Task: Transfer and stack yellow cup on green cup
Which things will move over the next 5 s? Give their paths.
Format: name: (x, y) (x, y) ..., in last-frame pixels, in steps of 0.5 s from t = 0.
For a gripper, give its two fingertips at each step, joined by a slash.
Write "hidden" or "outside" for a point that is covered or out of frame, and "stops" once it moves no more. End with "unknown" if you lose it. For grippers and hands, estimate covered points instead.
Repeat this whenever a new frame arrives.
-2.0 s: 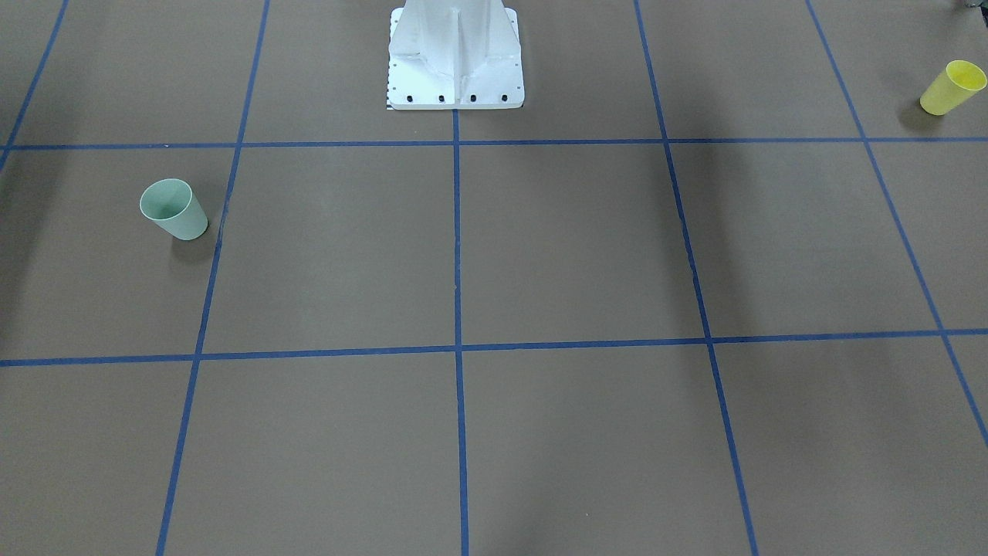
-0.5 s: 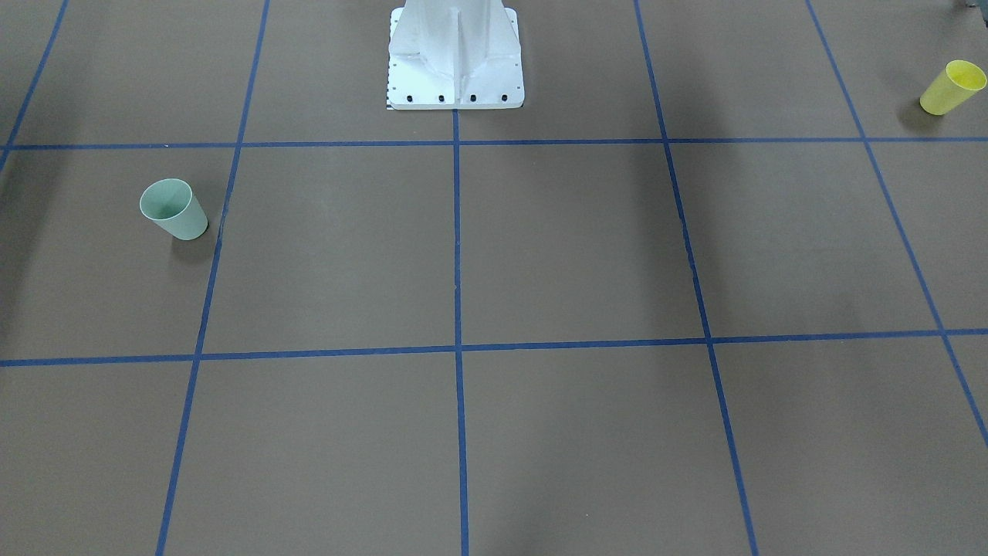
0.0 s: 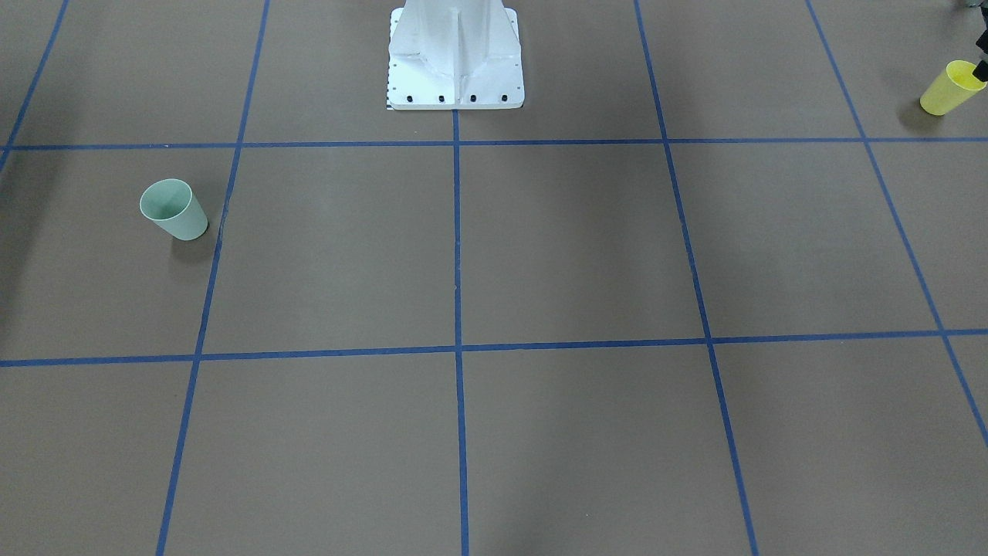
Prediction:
robot's left gripper: outside/(981, 78) outside/(967, 69) outside/(964, 82) (955, 26)/(937, 78) (936, 24)/(932, 74) (914, 52)/(921, 99) (909, 59)/(923, 103) (920, 62)/(939, 103) (923, 79)/(945, 117) (934, 82)/(958, 118) (941, 78)/(965, 113)

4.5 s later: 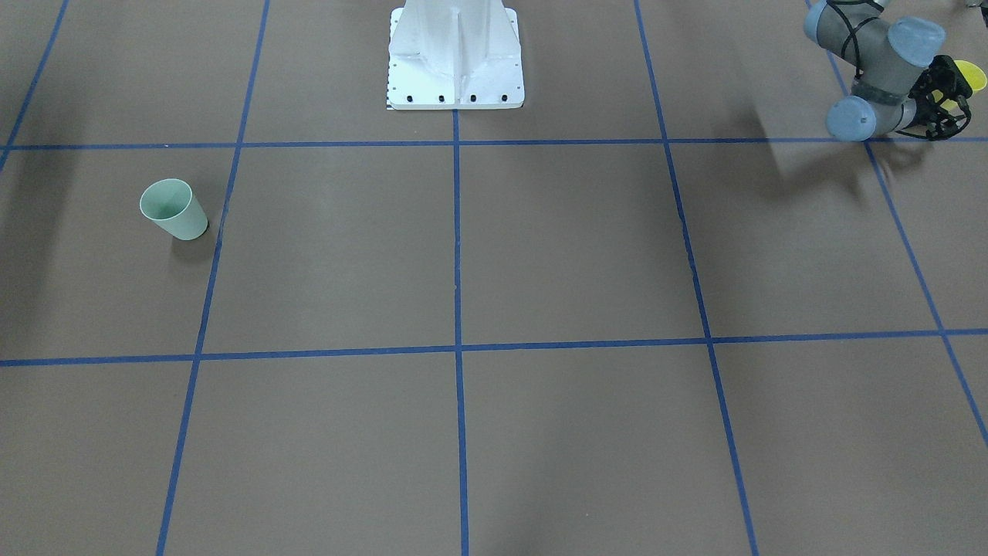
yellow cup: (953, 88) (954, 87) (956, 87) (958, 86) (959, 84) (965, 78) (973, 68) hidden hidden hidden (851, 307)
robot's left gripper: (934, 82)/(957, 118) (941, 78)/(966, 114) (940, 74)/(966, 108) (946, 67)/(973, 101) (946, 68)/(971, 98) (953, 67)/(972, 91) (983, 47)/outside outside outside (974, 227)/(960, 258) (898, 293)/(868, 313)

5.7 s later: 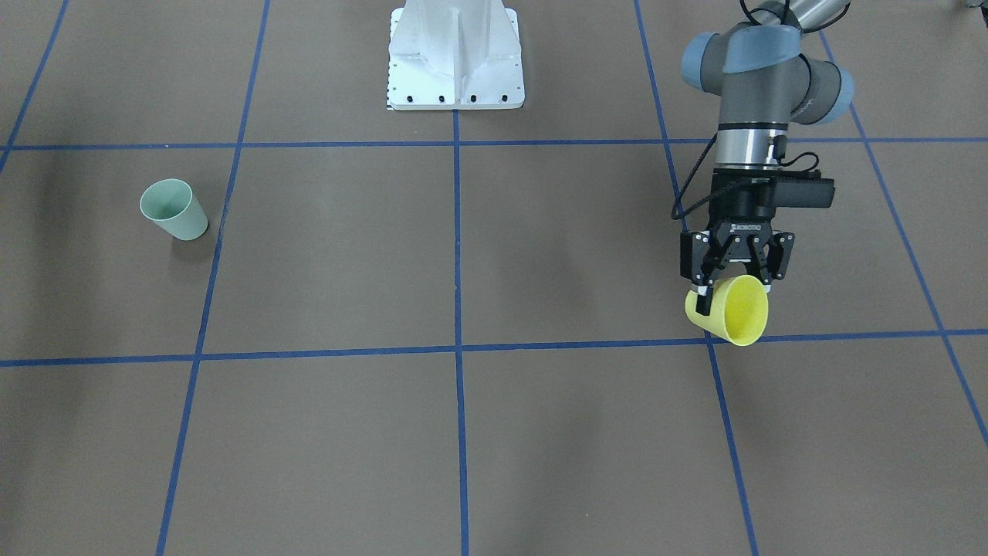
yellow cup: (729, 309) (654, 278) (580, 247) (506, 216) (483, 210) (461, 204) (438, 198) stops
robot's left gripper: (749, 313)/(705, 314) (655, 288)/(611, 274) (571, 256)/(530, 235) (521, 233)/(483, 207) (485, 224)/(453, 196) (456, 216)/(425, 186) (447, 217)/(415, 188) stops
robot's right gripper: outside (94, 270)/(26, 286) (219, 267)/(154, 292) (327, 268)/(268, 292) (413, 252)/(359, 277) (434, 237)/(381, 265) (440, 227)/(391, 253) (438, 220)/(392, 243) (436, 213)/(391, 234) (433, 211)/(390, 230) (426, 211)/(390, 227)

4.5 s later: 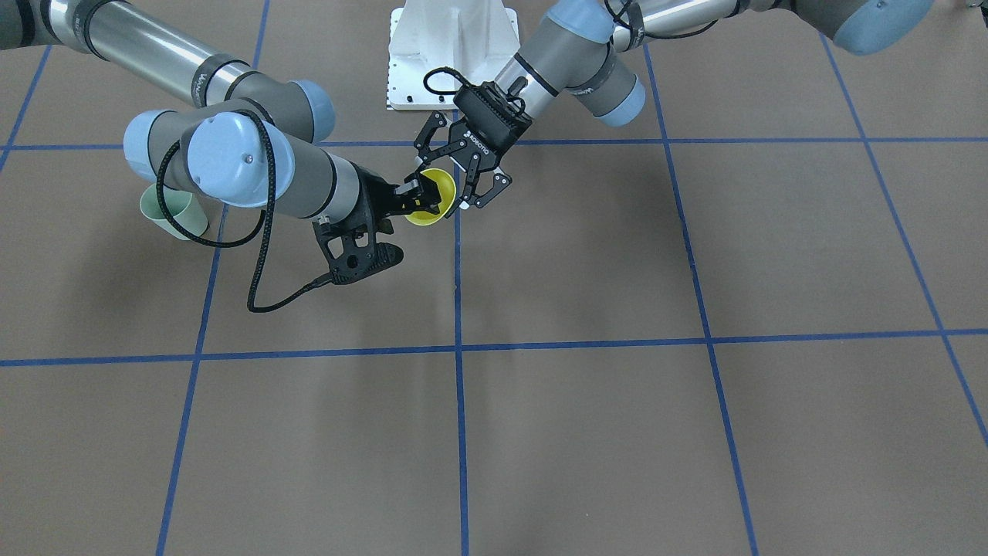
yellow cup: (432, 195) (432, 195) (431, 196) (430, 196) (427, 196) (422, 197) (419, 197) (418, 197) (415, 199) (395, 211) (339, 234)
robot's right gripper: (433, 211)/(390, 230) (427, 211)/(390, 227) (423, 209)/(394, 222) (420, 211)/(399, 221) (409, 214)/(399, 218) (409, 213)/(399, 218) (406, 214)/(401, 216) (402, 212)/(398, 214) (401, 213)/(397, 214) (390, 226)/(387, 227) (353, 265)/(350, 266)

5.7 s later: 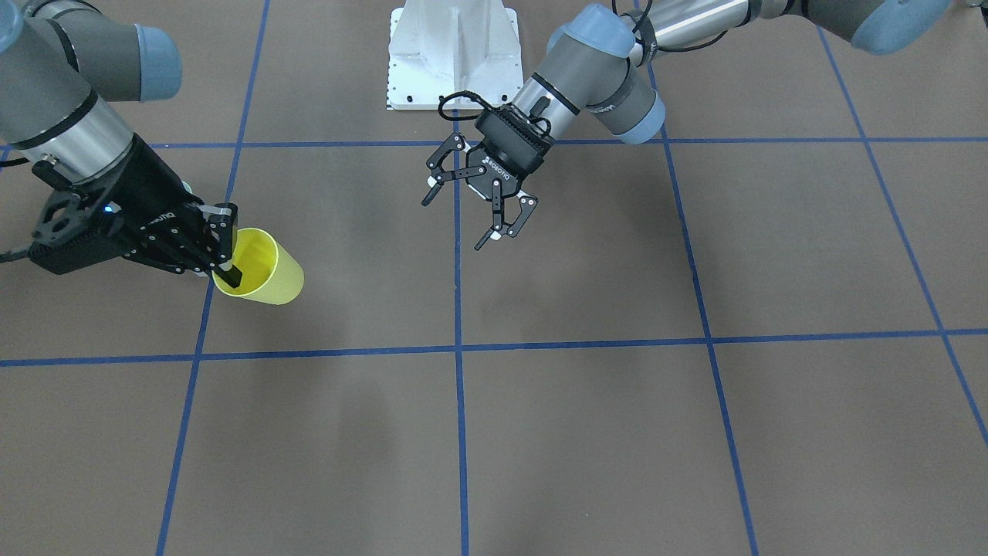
yellow cup: (259, 267) (215, 244) (171, 222) (127, 199) (137, 195) (148, 190) (156, 188) (162, 192) (167, 200) stops
robot's left gripper: (474, 248)/(426, 208) (494, 265)/(443, 229) (524, 278)/(470, 245) (644, 288)/(582, 261) (790, 294)/(722, 267) (831, 295)/(760, 267) (834, 295)/(763, 268) (841, 297)/(769, 270) (845, 299)/(773, 273) (892, 301)/(816, 276) outside/(940, 288)
robot's right gripper: (236, 284)/(232, 286) (162, 247)/(158, 248) (107, 220)/(103, 221) (96, 212)/(92, 213) (116, 200)/(112, 201) (123, 198)/(119, 199) (126, 200)/(122, 201) (132, 199)/(128, 200) (158, 199)/(116, 208) (168, 198)/(104, 211) (119, 217)/(52, 226)

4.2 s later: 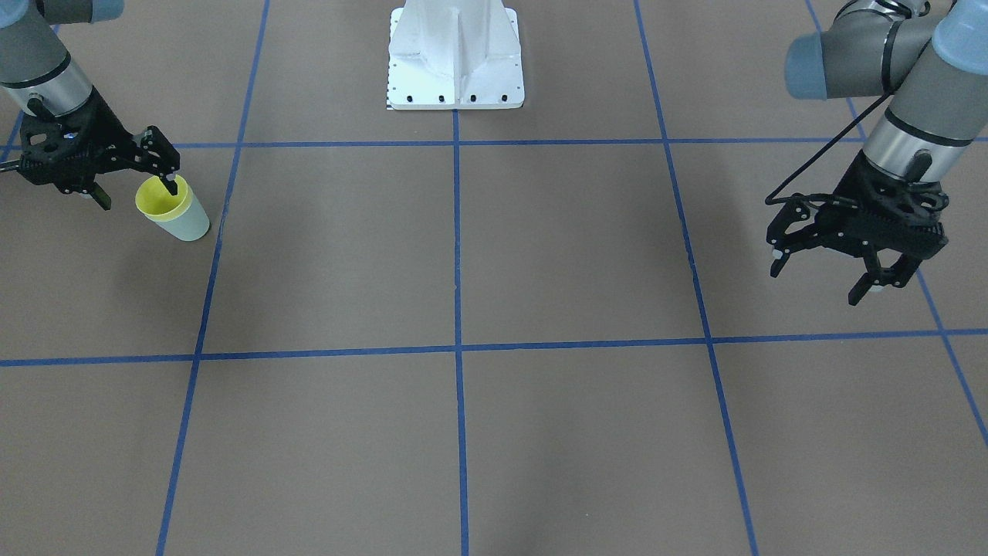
robot's left gripper: (853, 300)/(780, 274) (946, 305)/(867, 279) outside outside outside outside outside outside outside outside outside
robot's right gripper: (168, 196)/(107, 209) (158, 201)/(93, 213) (79, 232)/(8, 239) outside outside outside outside outside outside stops

